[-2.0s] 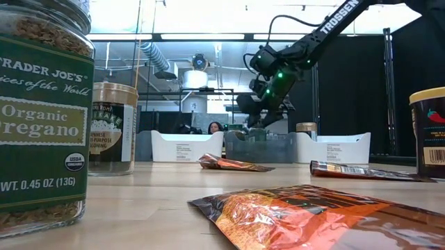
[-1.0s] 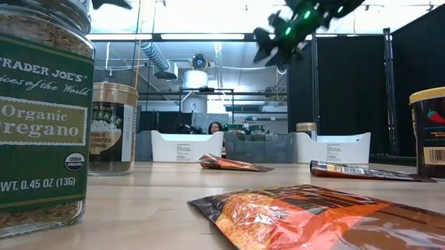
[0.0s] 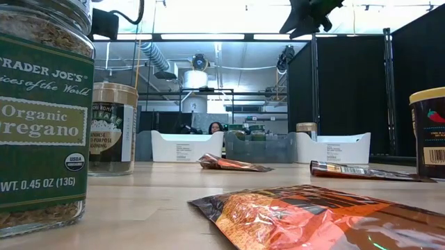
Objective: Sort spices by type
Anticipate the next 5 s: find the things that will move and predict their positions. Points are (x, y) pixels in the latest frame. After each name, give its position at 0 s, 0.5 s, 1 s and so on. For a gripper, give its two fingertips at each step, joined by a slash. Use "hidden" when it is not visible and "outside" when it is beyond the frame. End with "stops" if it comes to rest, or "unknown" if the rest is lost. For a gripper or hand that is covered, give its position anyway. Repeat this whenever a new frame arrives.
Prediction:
robot's left gripper: (88, 91)/(83, 85) (77, 113)/(67, 113) (72, 122)/(62, 119) (71, 121)/(64, 119) (107, 91)/(112, 86) (119, 75)/(131, 73) (109, 97)/(123, 99) (112, 112)/(126, 113) (112, 118)/(127, 118) stops

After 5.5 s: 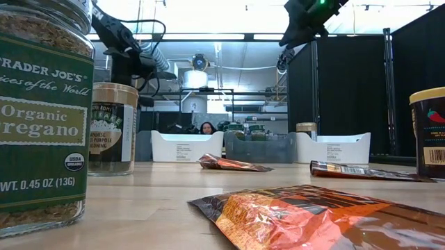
orange and brown seasoning packet: (233, 164) (233, 164) (233, 164) (233, 164) (233, 164) (233, 164) (234, 163) (228, 160) (200, 107) (200, 107) hidden
robot's left gripper: (111, 126)/(127, 127) (113, 128)/(133, 129) (125, 112)/(146, 110) (146, 79)/(162, 69) (149, 65)/(164, 53) (152, 63)/(166, 49) (151, 64)/(164, 50) (150, 63)/(162, 49) (149, 55)/(160, 39) (146, 50)/(157, 34) (146, 50)/(157, 35)
robot's right gripper: (280, 44)/(287, 47) (281, 44)/(287, 47) (275, 40)/(280, 44) (250, 72)/(251, 76) (228, 134)/(230, 129) (219, 168)/(225, 151) (228, 177)/(238, 165) (228, 165)/(230, 163) (188, 92)/(189, 91) (200, 103)/(201, 103) (191, 104)/(193, 104)

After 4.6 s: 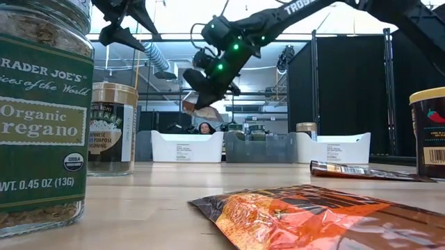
dark chili seasoning jar with yellow lid: (432, 133) (432, 133) (432, 133) (432, 133) (432, 133) (432, 133) (432, 133) (425, 123) (354, 106) (252, 100) (193, 98)
brown seasoning packet with barcode: (366, 172) (366, 172) (366, 172) (366, 172) (366, 172) (366, 172) (366, 172) (356, 172) (351, 172) stops
robot's left gripper: (146, 50)/(157, 34) (146, 50)/(157, 35) (146, 50)/(157, 35) (145, 51)/(155, 37) (146, 50)/(155, 35) (146, 50)/(155, 35) (146, 50)/(155, 35) (146, 50)/(155, 35) (146, 50)/(155, 35) (136, 57)/(145, 44) (126, 54)/(134, 43)
robot's right gripper: (198, 106)/(200, 107) (189, 102)/(191, 102) (189, 98)/(192, 100) (273, 65)/(273, 71) (404, 9)/(402, 23) outside/(444, 72) (444, 109)/(441, 113) (437, 105)/(437, 111) (342, 71)/(351, 82) (231, 78)/(238, 84) (195, 81)/(204, 85)

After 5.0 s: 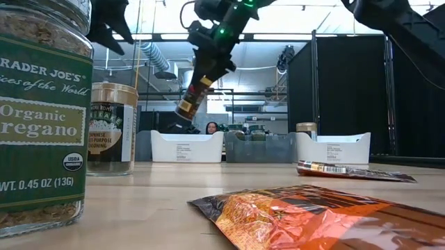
dark chili seasoning jar with yellow lid: (193, 98) (195, 76) (188, 71) (184, 67) (181, 64) (178, 65) (168, 74) (148, 77) hidden hidden hidden
robot's left gripper: (126, 54)/(134, 43) (164, 50)/(164, 36) (182, 57)/(180, 45) (189, 61)/(187, 51) (195, 67)/(193, 59) (193, 70)/(193, 65) (177, 73)/(185, 70) (144, 79)/(155, 77) (124, 101)/(136, 100) (117, 112)/(130, 113) (118, 126)/(131, 126)
robot's right gripper: (195, 81)/(204, 85) (197, 59)/(206, 64) (191, 53)/(199, 59) (186, 48)/(194, 55) (183, 45)/(191, 52) (185, 43)/(194, 51) (213, 6)/(220, 14) (223, 0)/(229, 9) outside/(227, 6) outside/(224, 1) outside

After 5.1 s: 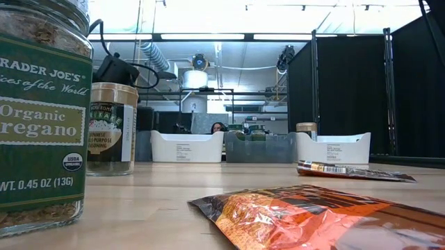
robot's left gripper: (118, 127)/(131, 127) (116, 125)/(135, 127) (125, 106)/(144, 110) (132, 60)/(150, 60) (143, 27)/(144, 10) outside outside outside outside outside outside

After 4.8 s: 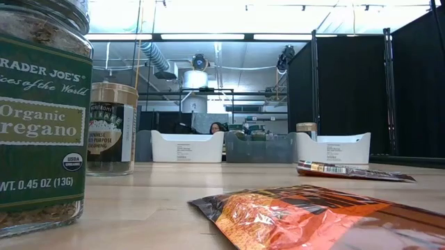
robot's left gripper: outside outside outside outside (27, 55)/(25, 45) (83, 66)/(98, 67) (105, 79)/(120, 82) (101, 97)/(117, 100) (100, 120)/(117, 120) (93, 122)/(111, 123) (93, 127)/(111, 127)

